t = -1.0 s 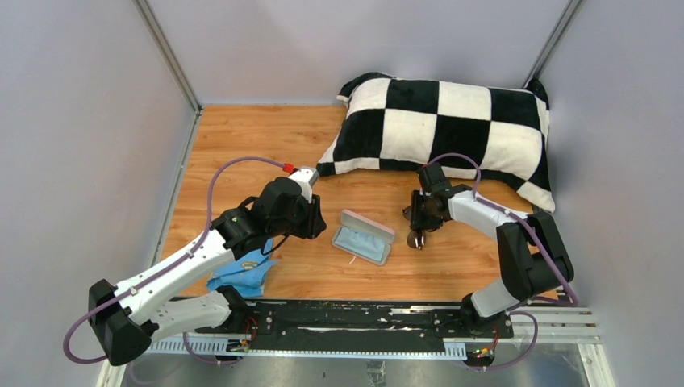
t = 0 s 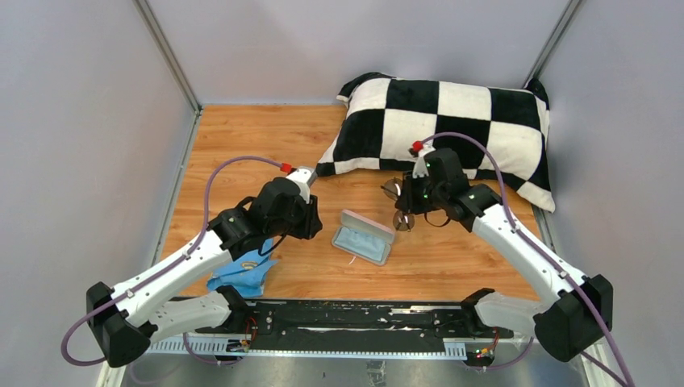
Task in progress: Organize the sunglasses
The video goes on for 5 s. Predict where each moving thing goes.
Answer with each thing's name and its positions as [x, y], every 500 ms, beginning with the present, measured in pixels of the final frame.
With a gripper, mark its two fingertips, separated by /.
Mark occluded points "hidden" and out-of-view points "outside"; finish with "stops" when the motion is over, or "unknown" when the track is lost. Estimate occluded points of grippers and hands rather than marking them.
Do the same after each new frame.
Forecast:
dark sunglasses: [400, 206] hidden hidden [361, 246] stops
robot's left gripper: [313, 222]/[321, 225] [283, 216]/[292, 216] [286, 220]/[295, 220] [288, 222]/[296, 222] [290, 223]/[298, 223] [292, 222]/[300, 222] [298, 230]/[306, 230] [326, 253]/[332, 253] [339, 259]/[345, 259] [345, 256]/[349, 256] [345, 256]/[349, 256]
robot's right gripper: [396, 205]/[401, 204] [360, 234]/[364, 230] [361, 248]/[364, 242] [358, 246]/[361, 240] [357, 251]/[362, 241] [358, 254]/[366, 236] [367, 219]/[380, 208] [370, 217]/[377, 214] [368, 223]/[374, 221] [368, 223]/[373, 221] [367, 225]/[369, 224]

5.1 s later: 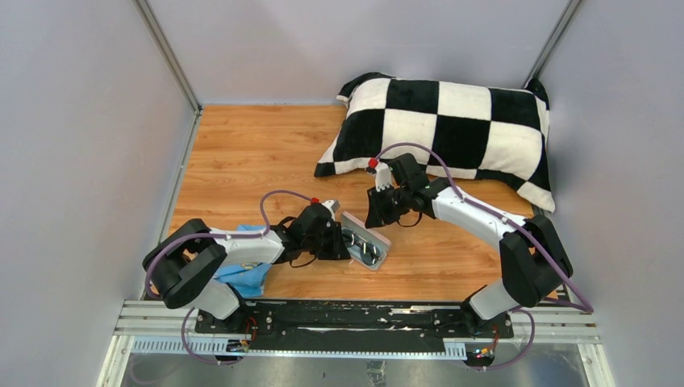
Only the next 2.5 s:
robot's left gripper: [346, 256]/[350, 256] [347, 256]/[351, 256] [346, 255]/[350, 255] [337, 249]/[342, 249] [296, 202]/[304, 202] [276, 211]/[286, 211]
robot's right gripper: [366, 226]/[368, 225] [362, 230]/[363, 230] [362, 246]/[364, 245] [370, 227]/[376, 224] [451, 176]/[487, 182] [483, 199]/[517, 213]

